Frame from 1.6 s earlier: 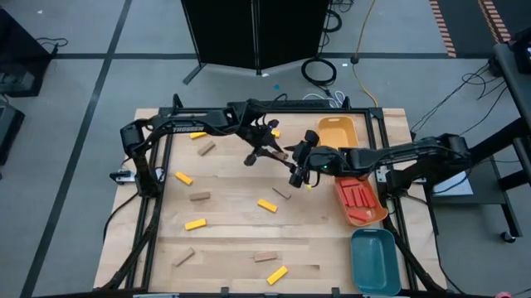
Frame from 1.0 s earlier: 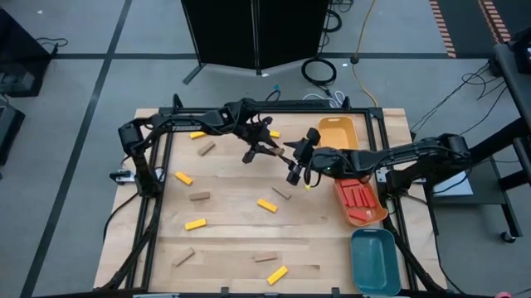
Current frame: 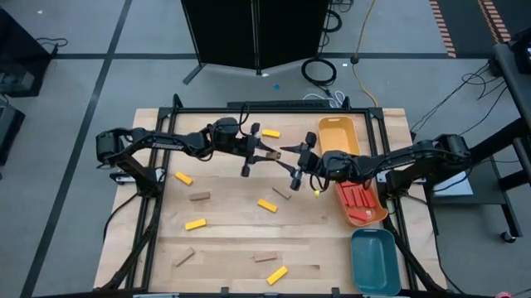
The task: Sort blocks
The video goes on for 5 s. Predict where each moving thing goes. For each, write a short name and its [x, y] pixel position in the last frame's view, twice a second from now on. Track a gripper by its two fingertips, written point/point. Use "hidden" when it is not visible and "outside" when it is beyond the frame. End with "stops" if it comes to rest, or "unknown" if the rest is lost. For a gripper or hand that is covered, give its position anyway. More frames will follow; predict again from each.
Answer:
plain wooden block: [273, 155] [275, 155] [276, 154] [282, 157] [306, 191] [346, 240] [372, 255] [373, 257] [373, 257] [373, 257] hidden
robot's left gripper: [276, 153]/[275, 158] [278, 152]/[276, 157] [279, 152]/[278, 157] [279, 147]/[277, 157] [259, 131]/[259, 143] [258, 145]/[257, 157] [267, 188]/[264, 200] [269, 236]/[265, 248] [266, 250]/[265, 263] stops
robot's right gripper: [275, 160]/[279, 149] [275, 160]/[281, 142] [275, 156]/[278, 145] [278, 154]/[279, 149] [298, 182]/[299, 179] [346, 239]/[349, 237] [369, 249]/[373, 247] [374, 256]/[382, 247] [364, 257]/[370, 247] [355, 252]/[361, 242] [349, 247]/[355, 236]

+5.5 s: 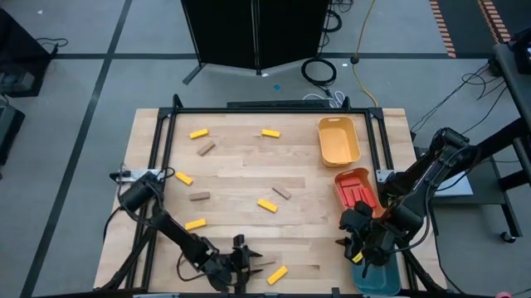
plain wooden block: [264, 261] [264, 261] [265, 256] [269, 248] [274, 245] [270, 240] [270, 238] [271, 236] [274, 229] [278, 221] [296, 214]
robot's left gripper: [263, 257]/[264, 270] [262, 252]/[263, 264] [259, 258]/[259, 263] [270, 241]/[271, 248] [276, 239]/[275, 245] [270, 235]/[269, 242] [270, 234]/[269, 241] [271, 232]/[270, 239] [273, 230]/[272, 237] [273, 227]/[273, 236] [246, 179]/[251, 194]
robot's right gripper: [336, 241]/[340, 229] [333, 241]/[338, 229] [318, 238]/[321, 224] [286, 245]/[287, 229] [288, 258]/[290, 241] [276, 254]/[278, 237] [271, 248]/[273, 231] [269, 246]/[269, 230] [265, 243]/[266, 227] [266, 237]/[266, 231] [285, 205]/[287, 199]

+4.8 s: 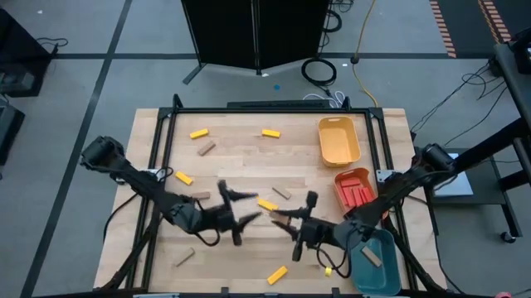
plain wooden block: [280, 217] [320, 209] [363, 253] hidden hidden hidden hidden hidden hidden hidden [358, 252]
plain wooden block: [200, 196] [200, 196] [200, 196] [200, 196] [200, 196] [200, 196] hidden hidden hidden [251, 203] [264, 203]
robot's left gripper: [259, 195]/[264, 212] [250, 173]/[251, 188] [256, 175]/[256, 190] [255, 180]/[253, 194] [248, 183]/[246, 197] [214, 183]/[215, 196] [203, 186]/[205, 199] [200, 190]/[201, 202] [203, 195]/[203, 199] [263, 203]/[261, 208] [269, 199]/[267, 205]
robot's right gripper: [272, 218]/[274, 213] [311, 211]/[313, 207] [354, 252]/[358, 249] [365, 261]/[370, 257] [370, 259]/[379, 253] [354, 251]/[362, 243] [330, 246]/[334, 236] [330, 250]/[334, 239] [323, 248]/[327, 238] [297, 227]/[301, 214] [274, 211]/[280, 195]

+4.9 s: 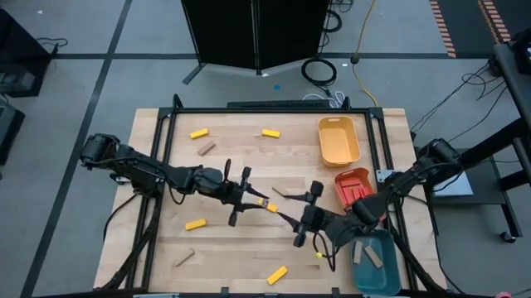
plain wooden block: [264, 203] [265, 202] [267, 197] [269, 195] [297, 213] hidden hidden hidden hidden hidden [370, 283]
plain wooden block: [282, 192] [282, 192] [282, 192] [282, 192] [282, 192] [282, 192] [282, 192] [282, 192] [286, 193] [292, 195] [297, 197]
robot's left gripper: [269, 199]/[267, 206] [269, 198]/[267, 205] [272, 193]/[270, 200] [272, 190]/[271, 198] [262, 185]/[259, 196] [284, 189]/[280, 199] [288, 186]/[284, 195] [284, 187]/[279, 196] [283, 189]/[281, 195] [291, 186]/[290, 190] [299, 196]/[297, 201]
robot's right gripper: [278, 211]/[283, 197] [266, 209]/[269, 191] [261, 204]/[264, 187] [263, 193]/[264, 188] [284, 209]/[284, 205] [344, 254]/[348, 250] [361, 265]/[366, 262] [363, 268]/[372, 262] [345, 260]/[350, 252] [320, 230]/[324, 219] [306, 216]/[312, 203]

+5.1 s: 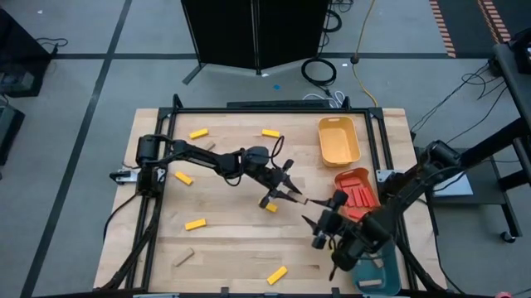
plain wooden block: [298, 197] [299, 197] [299, 197] [298, 197] [308, 203] hidden hidden hidden [366, 269] stops
robot's left gripper: [300, 196]/[297, 201] [302, 196]/[299, 201] [302, 195]/[299, 200] [303, 193]/[299, 200] [302, 185]/[296, 196] [286, 176]/[281, 186] [284, 183]/[278, 193] [283, 186]/[277, 196] [266, 196]/[260, 205] [235, 180]/[233, 190] [212, 149]/[216, 157]
robot's right gripper: [303, 214]/[310, 200] [297, 205]/[305, 190] [294, 201]/[301, 190] [296, 199]/[298, 194] [302, 202]/[305, 197] [338, 246]/[341, 242] [366, 255]/[370, 252] [371, 256]/[379, 251] [353, 254]/[361, 247] [315, 230]/[318, 218] [308, 223]/[313, 212]

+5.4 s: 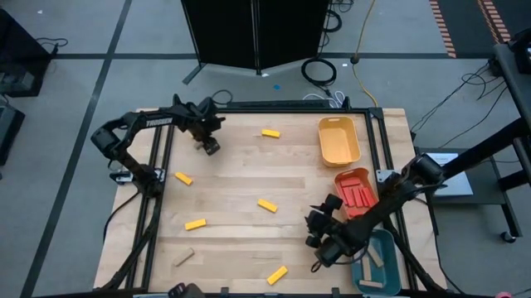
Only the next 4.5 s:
plain wooden block: [203, 144] [203, 144] [202, 143] hidden [240, 152] [267, 182] [270, 190] [271, 192] [274, 192] hidden
robot's left gripper: [210, 139]/[214, 146] [204, 135]/[210, 142] [199, 136]/[205, 142] [200, 140]/[204, 144] [241, 152]/[241, 155] [271, 180]/[269, 185] [274, 187]/[272, 193] [274, 190]/[271, 195] [276, 187]/[272, 194] [264, 182]/[259, 193]
robot's right gripper: [306, 216]/[311, 206] [306, 215]/[311, 205] [305, 215]/[310, 205] [303, 217]/[308, 207] [296, 215]/[302, 205] [280, 194]/[288, 185] [268, 201]/[275, 188] [267, 195]/[274, 184] [269, 192]/[272, 188] [311, 236]/[314, 231]

